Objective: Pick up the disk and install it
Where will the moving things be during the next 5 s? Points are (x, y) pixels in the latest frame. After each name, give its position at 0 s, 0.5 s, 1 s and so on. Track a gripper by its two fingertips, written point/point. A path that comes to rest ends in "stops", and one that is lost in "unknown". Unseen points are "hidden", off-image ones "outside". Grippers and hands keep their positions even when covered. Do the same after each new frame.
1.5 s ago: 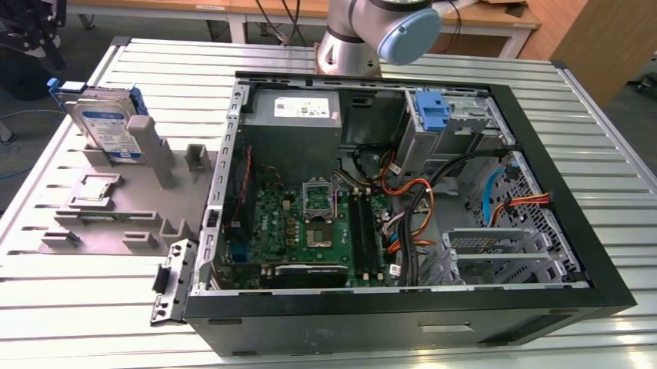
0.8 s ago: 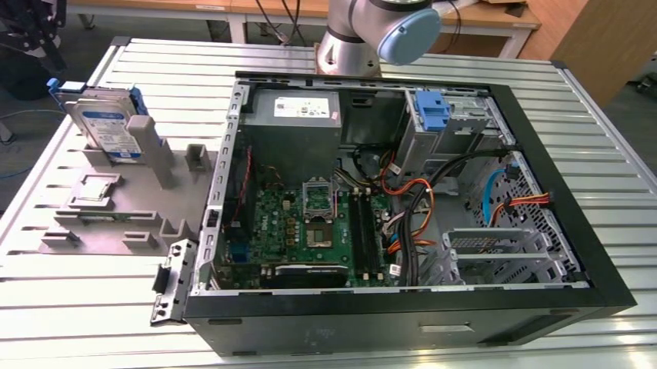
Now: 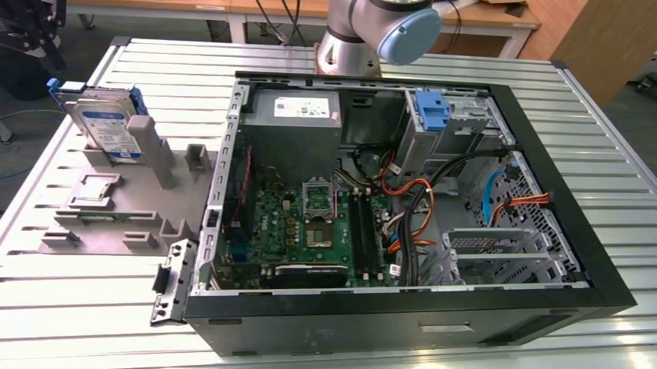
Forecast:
gripper: (58, 78)/(58, 79) (58, 79)/(58, 79) (57, 79)/(57, 79) (60, 78)/(60, 79) (65, 77)/(58, 85) (69, 73)/(54, 91) stops

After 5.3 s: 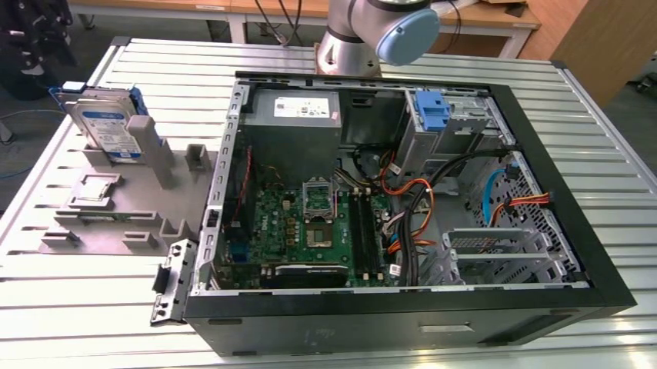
gripper: (69, 75)/(53, 96) (71, 78)/(55, 99) (74, 79)/(58, 101) (73, 80)/(59, 101) (73, 80)/(59, 101) (74, 79)/(60, 100) (74, 80)/(61, 101) (72, 83)/(59, 104) (75, 83)/(62, 104) stops

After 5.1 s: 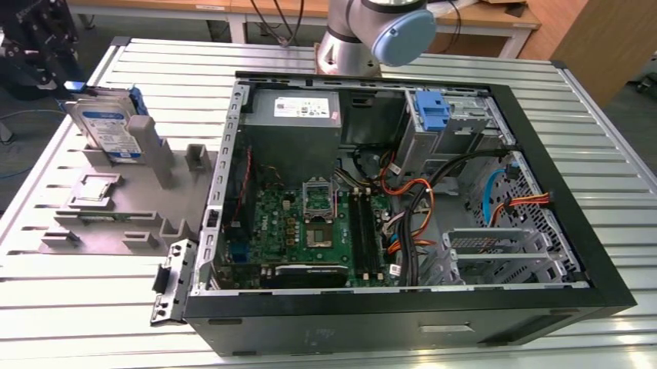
gripper: (78, 88)/(65, 108) (81, 92)/(68, 113) (84, 97)/(72, 118) (86, 101)/(74, 122) (86, 102)/(74, 122) (86, 102)/(74, 123) (87, 104)/(75, 125) stops

